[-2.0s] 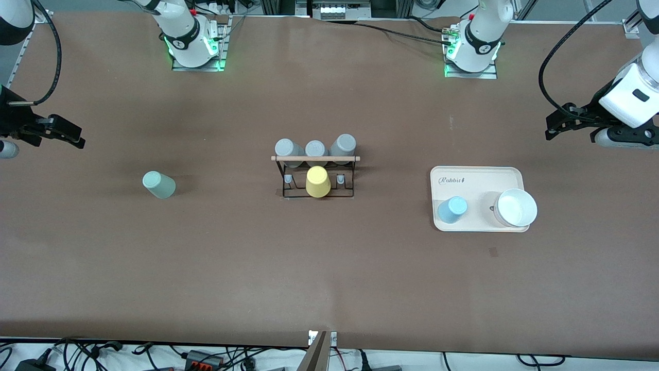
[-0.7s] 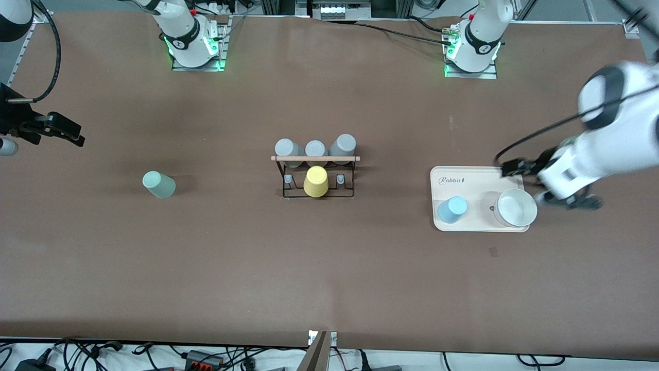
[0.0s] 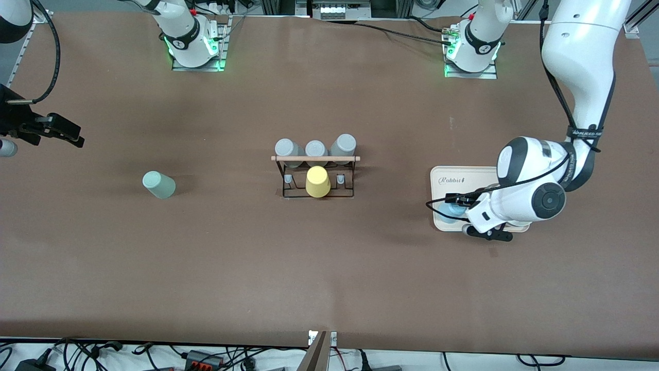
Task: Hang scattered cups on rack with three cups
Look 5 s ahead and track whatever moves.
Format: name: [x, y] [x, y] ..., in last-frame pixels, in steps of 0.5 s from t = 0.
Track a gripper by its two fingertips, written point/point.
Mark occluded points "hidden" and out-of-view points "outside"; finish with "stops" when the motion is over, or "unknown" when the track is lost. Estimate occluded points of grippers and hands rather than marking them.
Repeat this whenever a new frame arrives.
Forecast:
light blue cup: [452, 209] [452, 209] [452, 210] [450, 214] [421, 207] [368, 186] [346, 179] [343, 181] stops
robot's left gripper: [448, 200]/[475, 205] [443, 203]/[469, 207] [439, 203]/[462, 207] [445, 212]/[464, 215] [398, 196]/[420, 199] [347, 172]/[369, 169] [334, 171]/[355, 168] [332, 177]/[357, 174] [396, 214]/[429, 207] [500, 207]/[537, 196] [528, 190]/[566, 181]
robot's right gripper: [40, 142]/[80, 144] [41, 143]/[81, 145] [41, 143]/[81, 145] [40, 143]/[80, 145] [41, 143]/[81, 145] [41, 143]/[81, 145] [41, 142]/[81, 145] [41, 142]/[80, 145] [41, 142]/[81, 145] [41, 144]/[81, 147] [75, 160]/[111, 161]

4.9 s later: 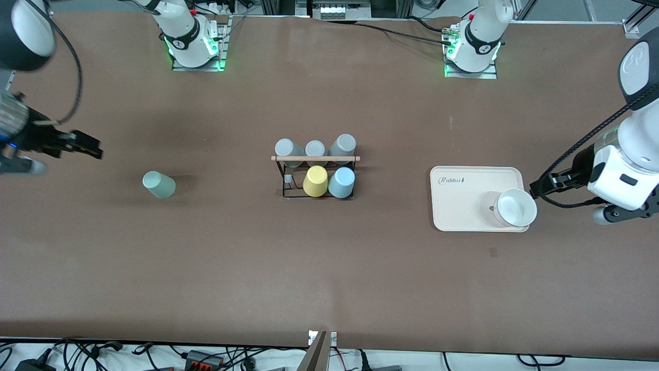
mint green cup: [159, 184] [159, 184] [159, 184] [159, 184] [159, 184] [160, 186] [162, 191] [180, 192] [220, 188] [260, 184] [284, 182]
robot's left gripper: [533, 194]/[571, 184] [518, 172]/[556, 164] [531, 164]/[570, 157] [530, 159]/[569, 154] stops
robot's right gripper: [62, 155]/[100, 156] [92, 177]/[126, 177] [118, 187]/[148, 188] [137, 185]/[164, 185] [140, 182]/[167, 182] [145, 183]/[163, 183] [135, 192]/[155, 192] [173, 188]/[196, 188] [246, 171]/[268, 176] [269, 171]/[290, 177] [271, 174]/[291, 180]

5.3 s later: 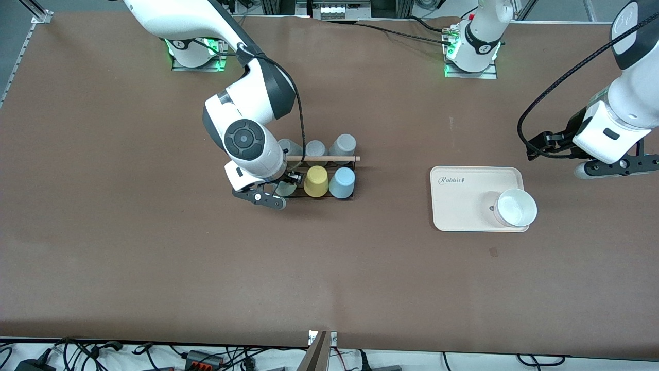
robot's right gripper: [271, 175]/[292, 181] [275, 177]/[295, 184] [275, 178]/[297, 184] [259, 185]/[289, 195] [161, 209]/[195, 215] [69, 200]/[107, 203] [16, 175]/[59, 175] [33, 155]/[73, 156] [42, 147]/[82, 149] stops

